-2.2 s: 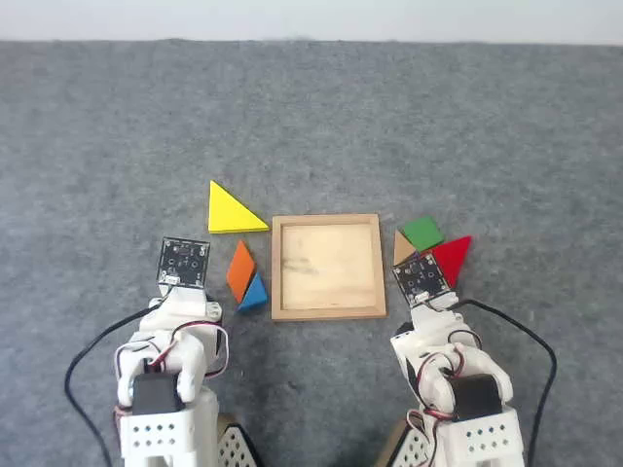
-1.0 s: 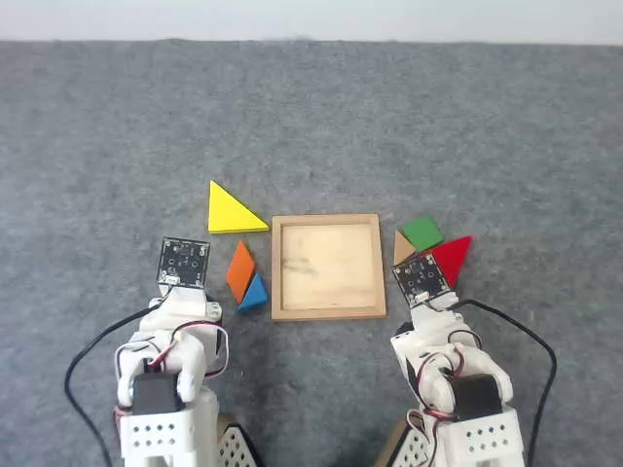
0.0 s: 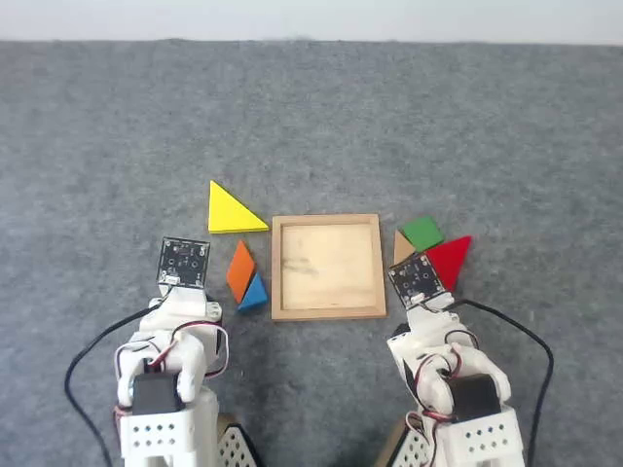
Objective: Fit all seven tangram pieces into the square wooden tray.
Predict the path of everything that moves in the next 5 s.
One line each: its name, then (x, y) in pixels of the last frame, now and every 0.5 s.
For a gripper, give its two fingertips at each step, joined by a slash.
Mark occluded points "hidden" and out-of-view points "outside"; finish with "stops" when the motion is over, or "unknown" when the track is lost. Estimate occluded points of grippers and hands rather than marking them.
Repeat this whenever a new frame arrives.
left gripper: (187, 284)/(197, 285) (187, 284)/(197, 285) (187, 284)/(197, 285) (185, 283)/(196, 285) (168, 263)/(191, 244) (194, 230)/(249, 213) (202, 223)/(261, 214) (202, 223)/(257, 218) (202, 222)/(254, 222) (201, 220)/(252, 223) (200, 217)/(251, 224)
right gripper: (408, 304)/(418, 301) (407, 304)/(417, 300) (392, 264)/(404, 270) (399, 250)/(410, 262) (417, 265)/(428, 264) stops

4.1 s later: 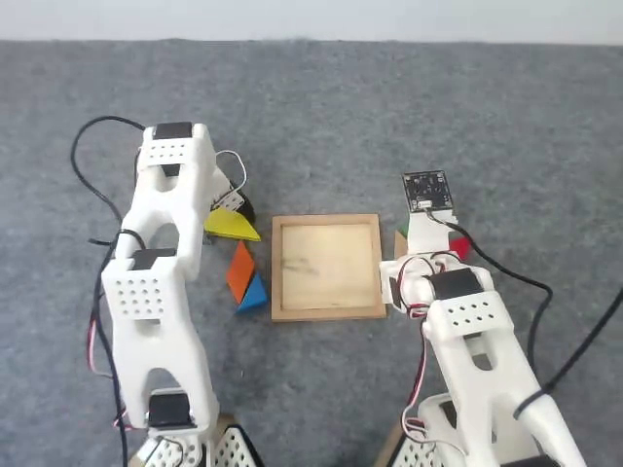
left gripper: (202, 222)/(253, 223) (201, 219)/(252, 224) (200, 217)/(251, 224) (198, 214)/(249, 224) (198, 210)/(243, 222) (198, 208)/(244, 219) (198, 207)/(246, 217) (197, 208)/(246, 215) (196, 209)/(245, 214) (196, 209)/(242, 215) (195, 209)/(238, 217)

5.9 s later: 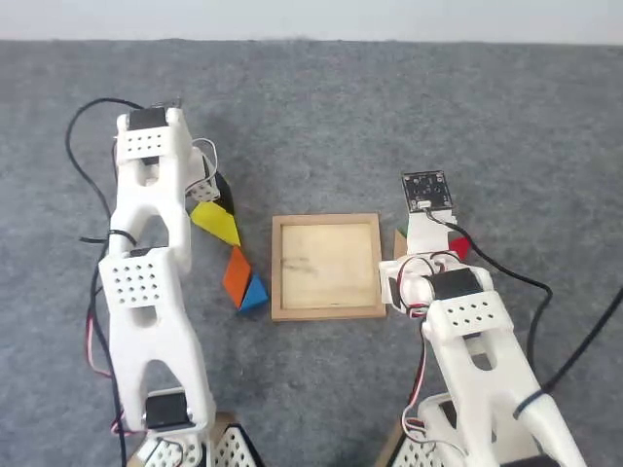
yellow large triangle: (218, 213) (226, 212) (249, 212) (274, 215) (291, 219) (296, 222) (294, 227) (306, 245) (318, 264) (326, 276) (337, 280)
square wooden tray: (327, 267) (327, 267) (328, 267) (340, 270) (353, 274) (359, 277) stops
green square: (422, 233) (422, 233) (422, 233) hidden hidden hidden hidden hidden hidden (438, 230) (438, 230)
tan small triangle: (402, 248) (402, 248) (402, 248) (407, 249) hidden hidden hidden hidden hidden (425, 248) (425, 248)
left gripper: (194, 206)/(234, 216) (203, 203)/(228, 212) (229, 201)/(248, 211) (256, 203)/(272, 213) (278, 210)/(295, 219) (289, 218)/(306, 225) (289, 226)/(304, 234) (300, 244)/(316, 252) (312, 262)/(328, 270) (319, 273)/(335, 280) (323, 274)/(364, 294)
right gripper: (416, 265)/(427, 264) (416, 265)/(427, 264) (416, 265)/(427, 264) (416, 265)/(427, 264) (419, 264)/(431, 263) (422, 264)/(434, 263) (424, 263)/(435, 262) (430, 262)/(442, 261) (437, 260)/(449, 260) stops

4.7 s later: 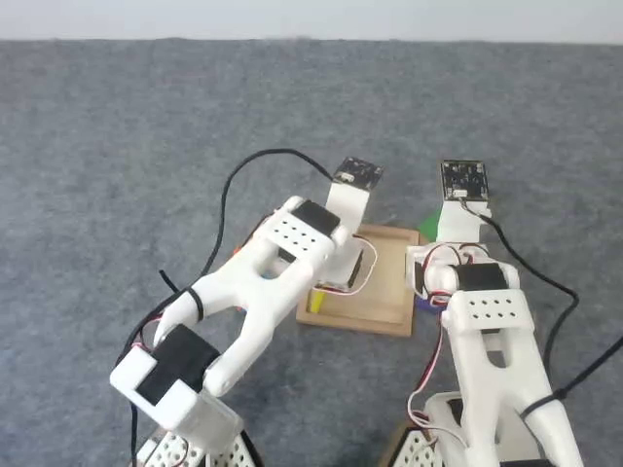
yellow large triangle: (326, 277) (344, 281) (348, 282) (348, 282) (348, 282) (347, 281) (325, 276) (304, 270) (297, 260) stops
square wooden tray: (359, 277) (359, 277) (359, 277) (359, 277) (359, 277) (359, 277) (349, 276) (338, 274) (326, 263) stops
left gripper: (319, 272)/(336, 280) (326, 275)/(382, 304) (221, 220)/(289, 205) (164, 240)/(191, 232) (151, 263)/(165, 264) (154, 268)/(167, 270) stops
right gripper: (441, 259)/(453, 259) (441, 259)/(453, 259) (428, 262)/(440, 260) (398, 278)/(408, 272) (390, 291)/(397, 281) (373, 290)/(378, 279) (351, 283)/(355, 272) (331, 275)/(335, 265) (324, 266)/(327, 256) (336, 251)/(342, 241) (383, 245)/(393, 238)

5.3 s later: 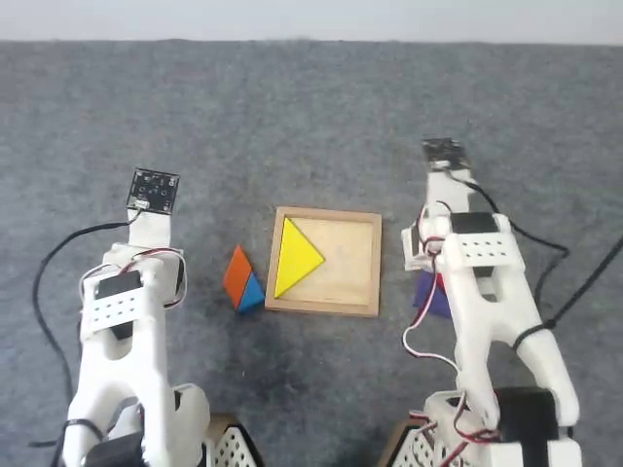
red large triangle: (456, 266) (455, 271) (460, 281) (464, 286) (466, 286) (469, 284) (470, 275) (471, 264) (471, 257) hidden (288, 250)
purple medium triangle: (430, 298) (431, 301) (429, 308) (428, 313) stops
right gripper: (438, 250)/(451, 247) (441, 266)/(466, 271) (440, 284)/(476, 278) (439, 293)/(481, 279) (437, 295)/(483, 278) (441, 295)/(484, 276) (442, 289)/(483, 267) (441, 280)/(479, 256) (422, 268)/(453, 241) (371, 256)/(386, 225) (325, 257)/(331, 224)

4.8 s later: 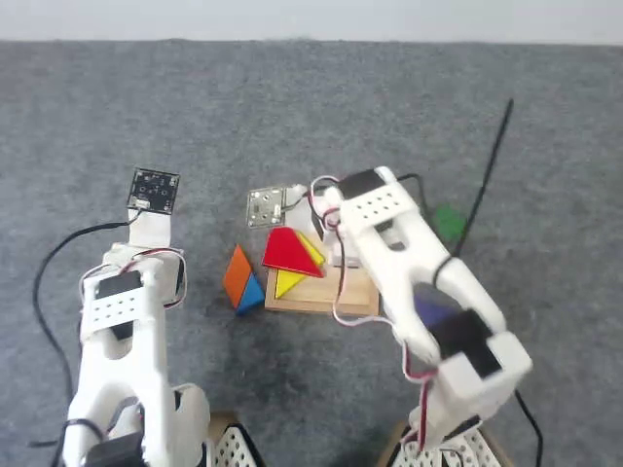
red large triangle: (288, 250) (288, 250) (289, 252) (291, 254) (294, 256) (311, 249) (320, 244) (326, 239) (328, 228) stops
right gripper: (329, 258)/(334, 223) (318, 255)/(327, 225) (316, 258)/(327, 231) (315, 262)/(328, 237) (302, 274)/(315, 252) (314, 266)/(325, 243) (330, 255)/(340, 233) (342, 247)/(352, 226) (340, 248)/(347, 227) (339, 244)/(347, 224) (332, 224)/(344, 208)

